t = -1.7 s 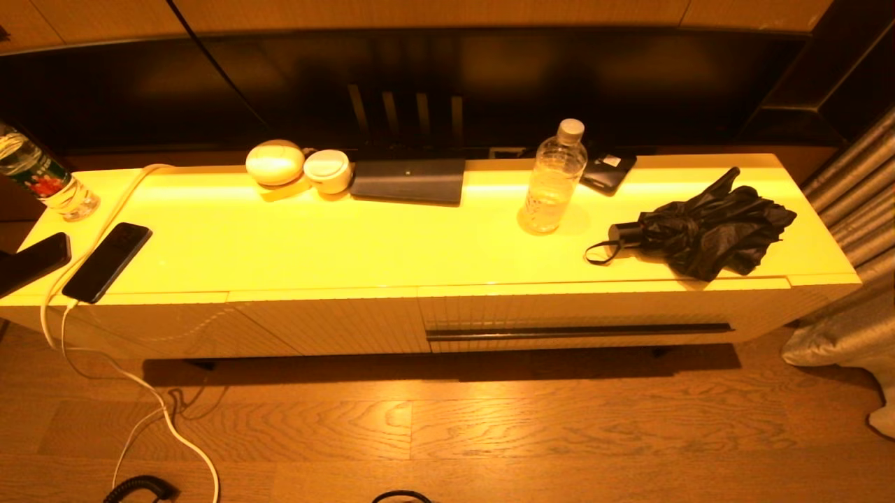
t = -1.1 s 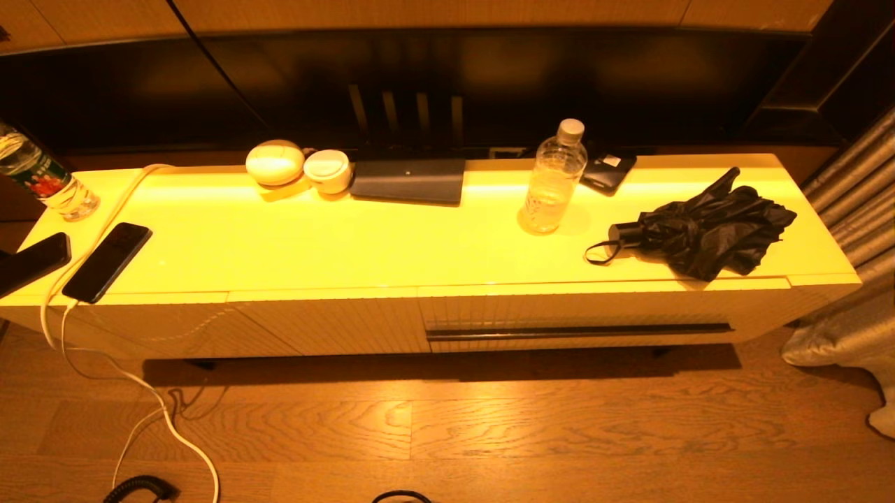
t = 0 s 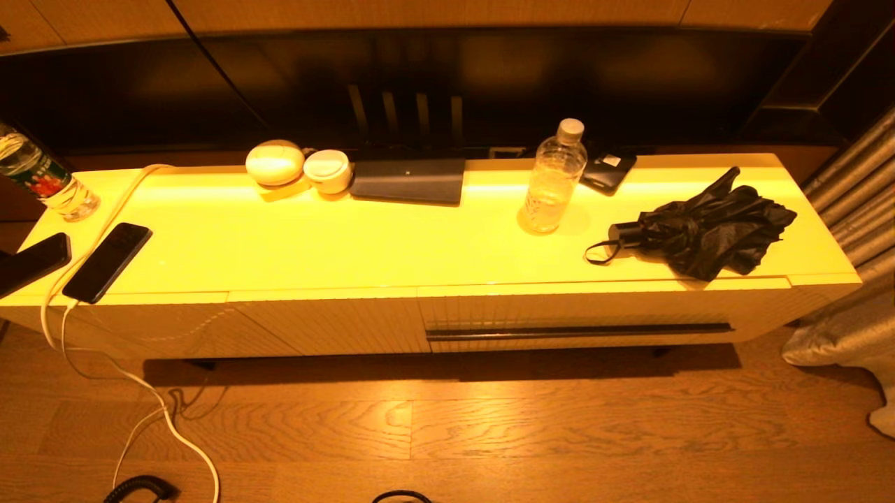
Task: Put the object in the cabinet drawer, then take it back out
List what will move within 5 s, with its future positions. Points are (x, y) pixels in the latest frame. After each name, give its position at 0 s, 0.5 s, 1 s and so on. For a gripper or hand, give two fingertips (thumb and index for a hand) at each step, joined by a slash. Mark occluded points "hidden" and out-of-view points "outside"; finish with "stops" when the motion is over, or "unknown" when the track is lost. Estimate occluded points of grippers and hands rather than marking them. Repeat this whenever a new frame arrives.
robot's right gripper: outside outside (864, 367)/(866, 366) (718, 376)/(718, 374) (650, 378)/(650, 376) (636, 384)/(636, 383) (621, 378)/(621, 377) (614, 375)/(614, 374) (616, 385)/(613, 358) (612, 383)/(607, 337) (606, 377)/(601, 326)

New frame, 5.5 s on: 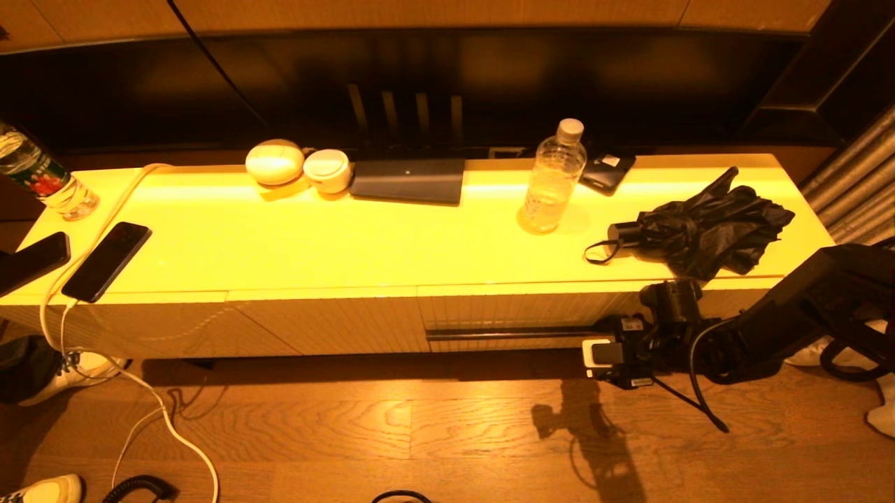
white cabinet drawer: (593, 299) (595, 305) (597, 311) (599, 318) (603, 328) (606, 337) stops
robot's right gripper: (602, 372)/(598, 322) (603, 380)/(598, 329) (616, 413)/(606, 356) (629, 444)/(615, 383) (655, 479)/(633, 409) (706, 467)/(689, 413) (725, 421)/(725, 419) (651, 361)/(651, 360) (609, 338)/(610, 338) (589, 330)/(590, 330) (604, 357)/(605, 356)

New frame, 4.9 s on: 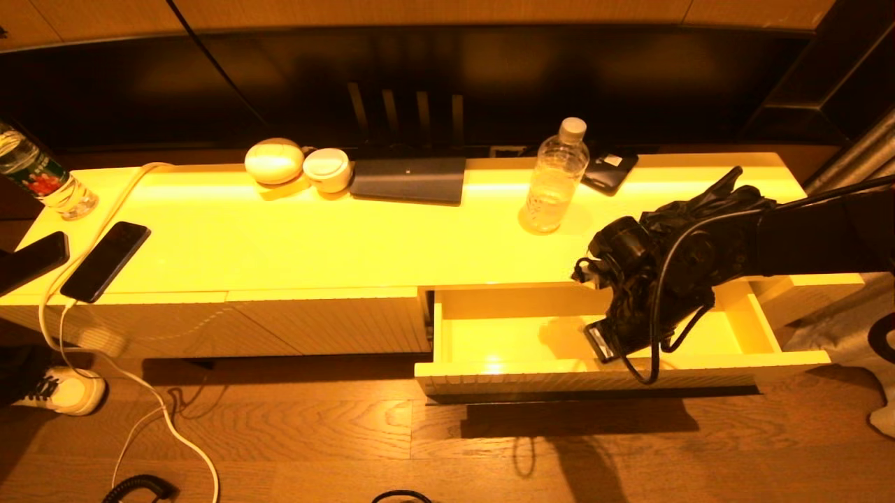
white cabinet drawer: (606, 337) (609, 347) (612, 358) stops
human hand: outside outside outside outside outside outside (50, 268)/(78, 275) (33, 278)/(65, 287) outside outside outside
robot's right gripper: (602, 354)/(603, 353) (613, 379)/(615, 379) (625, 408)/(627, 407) (629, 411)/(630, 410) (666, 339)/(668, 339) (757, 297)/(757, 296) (739, 260)/(738, 258) (703, 243)/(702, 242) (701, 238)/(699, 228) (702, 252)/(692, 207) (691, 259)/(677, 204)

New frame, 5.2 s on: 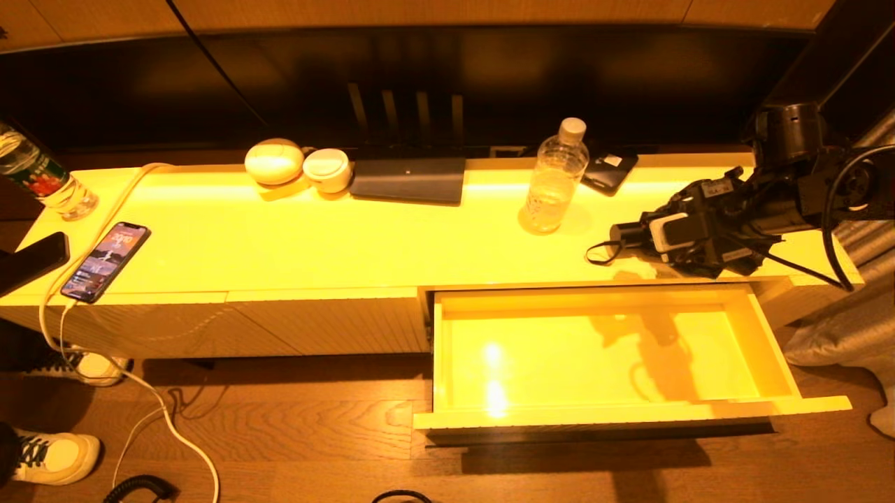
black folded umbrella: (705, 231) (706, 227) (707, 225) (716, 224) (731, 222) (754, 218) (774, 242) (740, 300) (721, 322) (719, 331) (721, 339)
robot's right gripper: (685, 256)/(672, 199) (665, 246)/(656, 188) (667, 234)/(662, 199) (672, 235)/(667, 208) (699, 217)/(697, 187) (741, 198)/(742, 163) (751, 220)/(763, 184) (711, 287)/(722, 256) (692, 307)/(700, 279) (720, 317)/(718, 288) (712, 326)/(708, 298)

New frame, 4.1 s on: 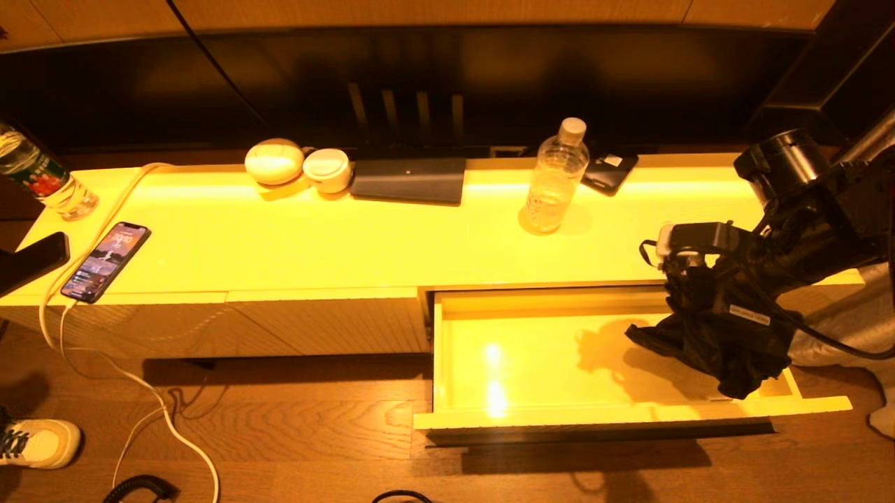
black folded umbrella: (717, 326) (720, 333) (717, 339) (686, 338) stops
robot's right gripper: (698, 309)/(704, 282) (723, 321)/(719, 292) (708, 327)/(704, 299) (703, 343)/(696, 294) (681, 298)/(705, 241) (674, 249)/(735, 214) (624, 212)/(690, 200) (561, 207)/(625, 194) (541, 198)/(604, 187) (531, 184)/(593, 174) (531, 163)/(595, 153)

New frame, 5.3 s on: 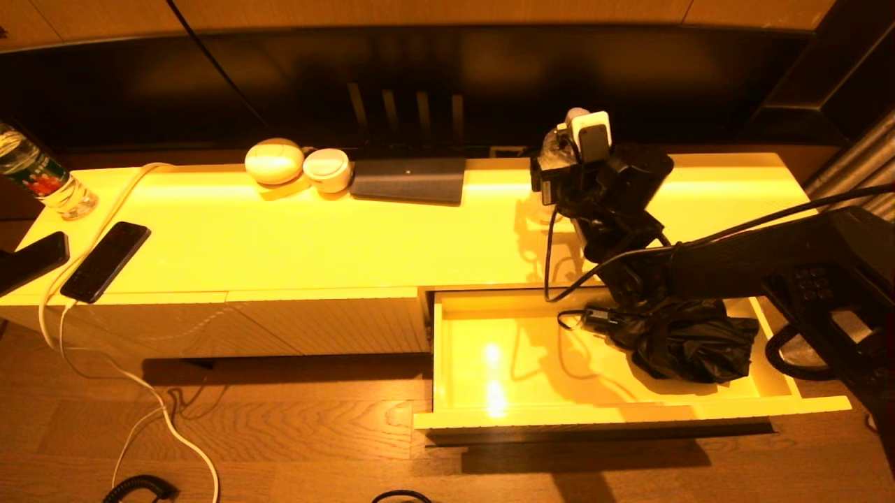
clear plastic bottle with white cap: (558, 169) (565, 170) (570, 168) (579, 171) (587, 209) (587, 277) (585, 330) (576, 352) (560, 350) (535, 337) (516, 328)
robot's right gripper: (531, 154)/(596, 143) (531, 149)/(596, 139) (547, 151)/(584, 145) (557, 144)/(590, 137) (562, 204)/(589, 181) (577, 286)/(590, 251) (587, 349)/(586, 312) (582, 369)/(575, 334) (562, 365)/(555, 331) (552, 366)/(542, 312) (549, 362)/(540, 299)

